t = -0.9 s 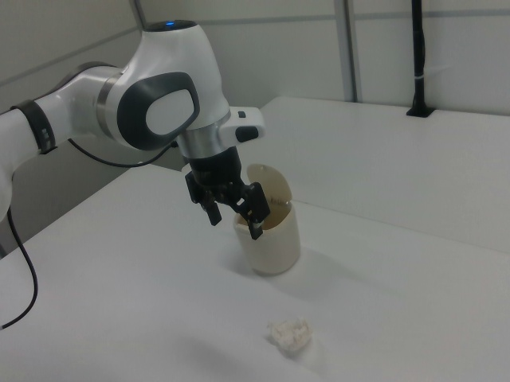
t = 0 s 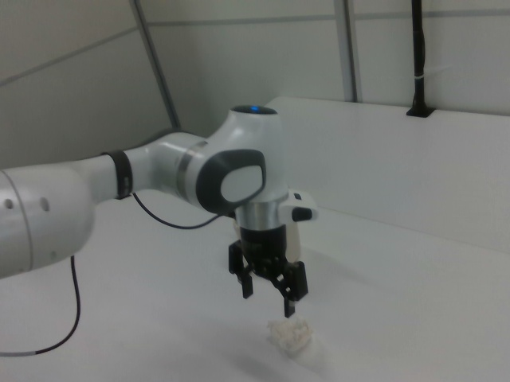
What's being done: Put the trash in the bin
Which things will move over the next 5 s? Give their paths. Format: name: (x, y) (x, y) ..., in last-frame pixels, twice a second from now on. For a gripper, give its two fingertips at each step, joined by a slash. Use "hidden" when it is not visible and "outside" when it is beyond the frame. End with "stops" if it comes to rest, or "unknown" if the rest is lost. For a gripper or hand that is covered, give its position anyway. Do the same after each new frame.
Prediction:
crumpled white paper: (290, 335) (290, 335) (287, 316) (282, 283) (276, 254) (268, 232) (262, 217) hidden hidden hidden hidden
gripper: (289, 313)/(251, 296) (313, 337)/(278, 321) (308, 349)/(292, 342) (303, 322)/(301, 321) (272, 232)/(270, 232) (261, 201)/(259, 201) (271, 203)/(255, 203) (252, 227)/(218, 221) (225, 225)/(190, 216) (227, 229)/(192, 219) (228, 230)/(193, 220)

